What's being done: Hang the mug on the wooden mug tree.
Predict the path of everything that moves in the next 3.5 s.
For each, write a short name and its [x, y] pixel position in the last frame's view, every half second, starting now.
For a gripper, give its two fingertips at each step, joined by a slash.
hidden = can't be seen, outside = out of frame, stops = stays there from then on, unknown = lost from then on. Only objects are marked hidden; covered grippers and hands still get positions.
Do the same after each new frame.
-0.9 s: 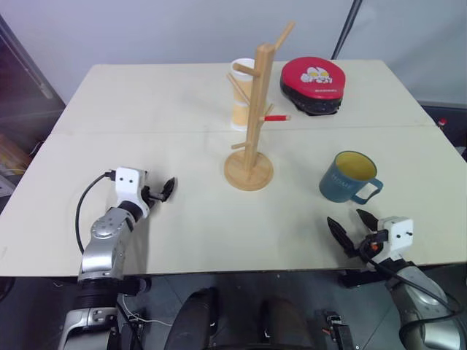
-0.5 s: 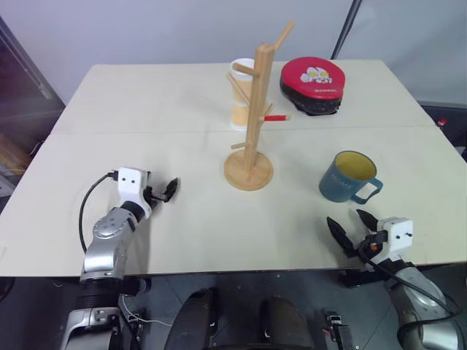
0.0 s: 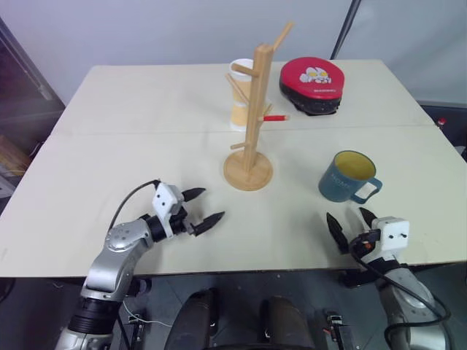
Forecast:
blue mug with yellow interior: [349, 177] [349, 177] [349, 177] [347, 180] [312, 186] [282, 162] [271, 145] [258, 144]
left gripper: [225, 212]/[206, 189] [246, 229]/[231, 197] [252, 231]/[238, 198] [251, 231]/[236, 198] [249, 230]/[233, 198] [239, 219]/[223, 188] [238, 213]/[222, 182] [243, 204]/[226, 172]
right gripper: [327, 212]/[359, 207] [353, 203]/[391, 203] [361, 197]/[399, 200] [364, 190]/[375, 191] [336, 181]/[339, 179] [309, 147]/[312, 141] [297, 128]/[299, 122] [280, 127]/[284, 121]

